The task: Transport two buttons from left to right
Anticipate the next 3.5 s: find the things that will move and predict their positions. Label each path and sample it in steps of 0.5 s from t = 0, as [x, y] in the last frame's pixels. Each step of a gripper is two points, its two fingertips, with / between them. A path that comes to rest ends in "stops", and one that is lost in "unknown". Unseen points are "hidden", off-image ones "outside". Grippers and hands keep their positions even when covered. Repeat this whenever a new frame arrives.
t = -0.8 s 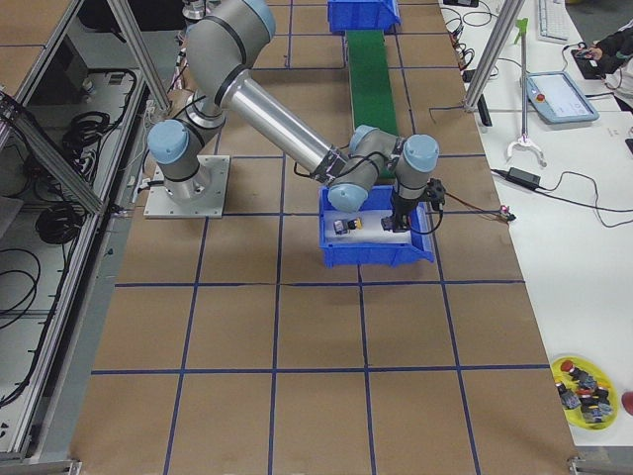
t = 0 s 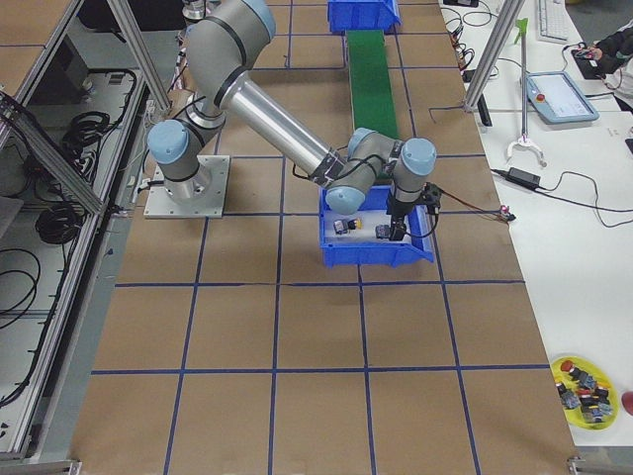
robot's right gripper: [390, 218]/[392, 239] [398, 195]/[400, 221] [407, 126]/[411, 149] [376, 65]/[379, 85] [344, 58]/[343, 78] stops

